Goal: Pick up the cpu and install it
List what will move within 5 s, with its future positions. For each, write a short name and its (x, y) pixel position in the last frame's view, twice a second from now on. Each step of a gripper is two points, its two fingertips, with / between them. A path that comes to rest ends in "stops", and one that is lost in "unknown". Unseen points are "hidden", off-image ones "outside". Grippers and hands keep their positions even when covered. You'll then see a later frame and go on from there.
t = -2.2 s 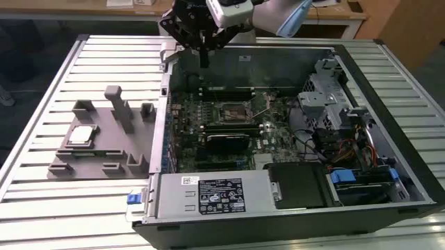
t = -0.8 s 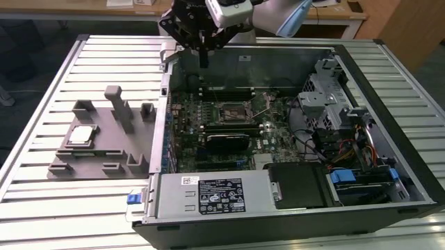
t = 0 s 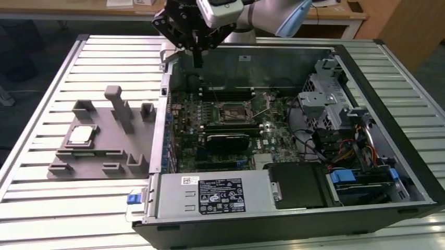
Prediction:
gripper: (200, 70)/(199, 70) (195, 70)/(194, 70) (189, 70)/(188, 70) (183, 70)/(182, 70) (176, 70)/(176, 70) (171, 70)/(170, 70) (165, 70)/(164, 70) (159, 70)/(158, 70) (153, 70)/(153, 70) (147, 70)/(146, 70) (141, 70)/(140, 70)

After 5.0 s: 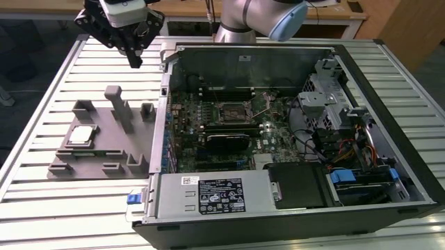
gripper: (141, 70)/(140, 70) (135, 70)/(134, 70) (128, 70)/(128, 70) (122, 70)/(122, 70) (116, 71)/(116, 70) (110, 71)/(110, 71) (104, 71)/(104, 71) (98, 71)/(97, 71) (92, 71)/(91, 71) (85, 71)/(85, 71) (81, 71)/(80, 71)

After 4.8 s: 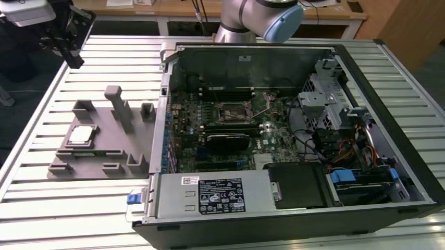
gripper: (82, 71)/(82, 71) (79, 72)/(79, 72) (76, 74)/(76, 74) (73, 75)/(73, 75) (74, 76)/(73, 76) (74, 77)/(74, 77) (75, 78)/(74, 78) (75, 79)/(74, 79) stops

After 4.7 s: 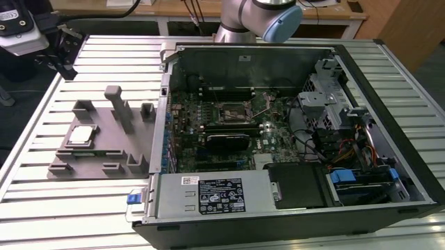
gripper: (75, 81)/(75, 81) (75, 82)/(75, 82) (75, 83)/(75, 83) (75, 84)/(75, 84) (76, 86)/(75, 86) (77, 88)/(76, 88) (77, 90)/(77, 90) (77, 91)/(77, 91) (78, 93)/(77, 93) stops

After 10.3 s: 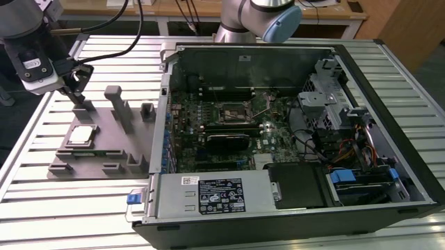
gripper: (83, 104)/(83, 104) (84, 106)/(83, 106) (85, 107)/(84, 107) (85, 109)/(85, 109) (85, 110)/(84, 110) (85, 110)/(84, 110) (83, 111)/(82, 111) (82, 112)/(82, 112) (82, 114)/(82, 114) stops

